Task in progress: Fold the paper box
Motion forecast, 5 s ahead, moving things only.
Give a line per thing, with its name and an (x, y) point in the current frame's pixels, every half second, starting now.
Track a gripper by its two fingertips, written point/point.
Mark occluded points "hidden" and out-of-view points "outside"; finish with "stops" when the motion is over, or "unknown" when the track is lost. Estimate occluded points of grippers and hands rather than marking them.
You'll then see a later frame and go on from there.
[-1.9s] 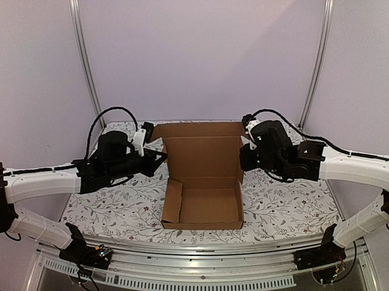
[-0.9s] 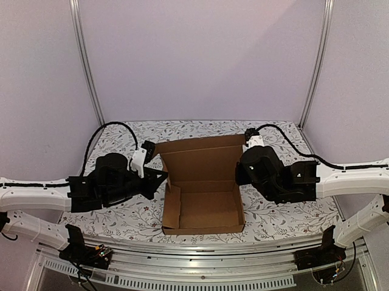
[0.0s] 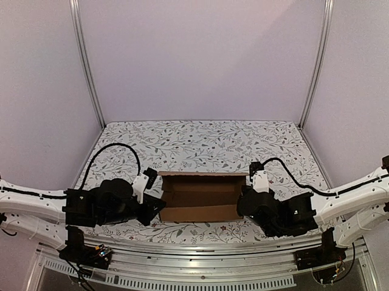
brown cardboard box: (203, 197) (203, 197) (200, 195) (190, 189) (184, 184) (182, 184) (181, 185) (181, 187) (182, 187) (181, 186) (184, 189)
robot's left gripper: (163, 202)/(166, 204) (147, 200)/(154, 204) (139, 178)/(147, 182) (156, 154)/(166, 157) (166, 162)/(174, 164) (169, 179)/(175, 181) (170, 184)/(176, 185) (172, 190)/(177, 191) (173, 189)/(178, 190) (155, 171)/(167, 173) (148, 182)/(161, 183)
robot's right gripper: (242, 188)/(242, 188) (242, 190)/(242, 190) (240, 191)/(240, 191) (225, 193)/(225, 193) (220, 191)/(220, 191) (211, 199)/(229, 192) (204, 208)/(227, 191) (199, 186)/(220, 170) (202, 173)/(202, 173) (206, 192)/(206, 192) (210, 194)/(210, 194)

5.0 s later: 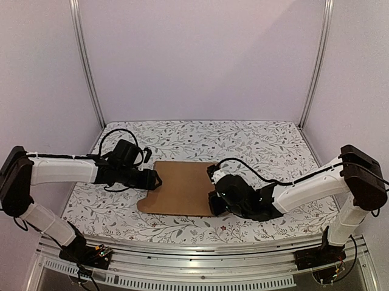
brown cardboard box: (184, 189) (190, 194) (202, 201) (204, 201) (206, 201) (205, 202) (205, 202) (207, 200) (208, 200) (208, 198) (205, 190)
robot's left gripper: (148, 182)/(161, 183) (158, 189)/(165, 188) (166, 196)/(174, 196) (161, 193)/(172, 193) (157, 194)/(169, 193) (164, 197)/(175, 195) (166, 200)/(177, 196) (170, 201)/(181, 194) (177, 200)/(183, 193) (178, 198)/(183, 191) (176, 184)/(179, 177)
robot's right gripper: (210, 194)/(210, 194) (212, 189)/(220, 185) (227, 190)/(250, 183) (234, 198)/(254, 196) (239, 196)/(246, 198) (244, 195)/(244, 195) (246, 195)/(246, 195) (249, 195)/(249, 195) (249, 196)/(249, 196) (250, 195)/(251, 196) (253, 182)/(270, 184)

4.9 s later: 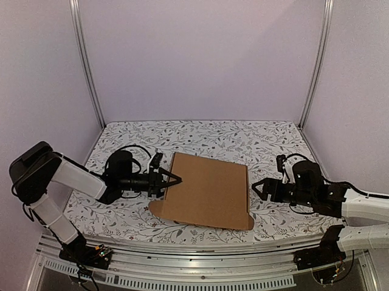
brown cardboard box: (206, 192) (200, 178) (192, 175) (184, 184) (181, 188) (181, 188) (179, 185) (179, 186) (181, 186) (192, 182) (203, 187)
robot's left gripper: (177, 187)/(180, 180) (170, 173)/(170, 165) (160, 171)/(158, 161) (151, 177)/(149, 167) (149, 180)/(147, 171) (149, 179)/(145, 169) (147, 174)/(141, 164) (146, 173)/(139, 165) (147, 175)/(139, 164) (144, 175)/(140, 163) (124, 163)/(133, 158)
robot's right gripper: (253, 186)/(269, 188) (249, 174)/(263, 170) (252, 182)/(259, 154) (249, 200)/(251, 164) (238, 202)/(235, 178) (235, 205)/(232, 184) (231, 205)/(228, 183) (222, 204)/(218, 186) (219, 201)/(216, 189) (225, 199)/(225, 184) (235, 208)/(237, 186)

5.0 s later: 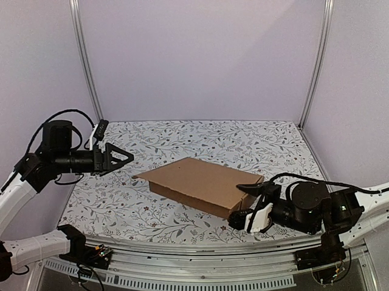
brown cardboard box: (204, 187) (200, 189) (195, 195) (196, 196) (196, 196) (197, 195) (198, 194) (198, 194) (198, 194) (202, 195) (206, 196)
robot's left gripper: (124, 163)/(133, 158) (128, 170)/(137, 168) (124, 170)/(143, 174) (135, 170)/(148, 174) (142, 171)/(147, 172) (149, 171)/(152, 172) (152, 173)/(154, 173) (150, 175)/(151, 175) (150, 175)/(151, 175) (153, 176)/(153, 176) (161, 178)/(161, 178)
robot's right gripper: (235, 208)/(237, 186) (231, 207)/(234, 187) (226, 211)/(228, 194) (228, 213)/(230, 197) (228, 213)/(230, 197) (227, 211)/(230, 195) (226, 212)/(230, 196) (226, 212)/(230, 196) (226, 212)/(229, 196) (228, 213)/(232, 197) (234, 216)/(242, 196)

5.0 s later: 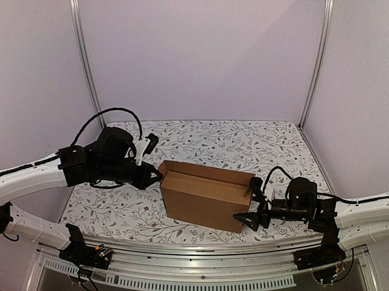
brown cardboard box: (207, 196) (211, 196) (214, 195) (217, 196) (217, 198) (219, 200) (220, 201) stops
robot's left gripper: (162, 178)/(162, 178) (167, 178)/(167, 178) (169, 178)/(169, 178) (173, 179)/(173, 179) (174, 180)/(175, 180) (175, 184)/(175, 184) stops
robot's right gripper: (234, 216)/(243, 195) (233, 212)/(244, 190) (234, 211)/(245, 190) (235, 212)/(248, 190) (235, 216)/(247, 193) (234, 216)/(248, 193) (244, 206)/(258, 182) (266, 188)/(284, 171) (264, 189)/(281, 180) (263, 188)/(275, 182) (267, 188)/(273, 185)

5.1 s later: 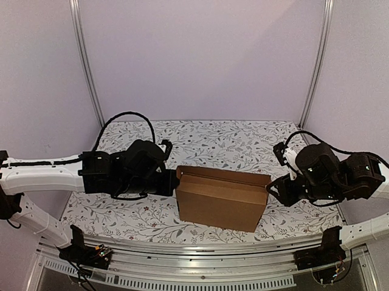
brown cardboard box: (222, 198) (222, 198) (222, 197) (222, 197) (222, 196) (222, 196) (220, 195) (215, 191) (211, 188) (213, 191) (216, 192)
robot's left gripper: (177, 185)/(177, 185) (178, 185)/(178, 185) (177, 185)/(177, 185) (178, 185)/(178, 185) (178, 185)/(178, 185) (178, 185)/(178, 185) (178, 185)/(180, 185) (174, 186)/(185, 187) (165, 188)/(178, 190) (164, 186)/(182, 189) (162, 186)/(181, 190)
robot's right gripper: (267, 189)/(274, 186) (269, 189)/(274, 187) (266, 191)/(266, 191) (262, 196)/(267, 194) (264, 173)/(272, 168) (231, 160)/(231, 160) (221, 170)/(221, 170) (221, 183)/(221, 183) (222, 190)/(222, 190) (219, 173)/(219, 173) (217, 166)/(217, 166)

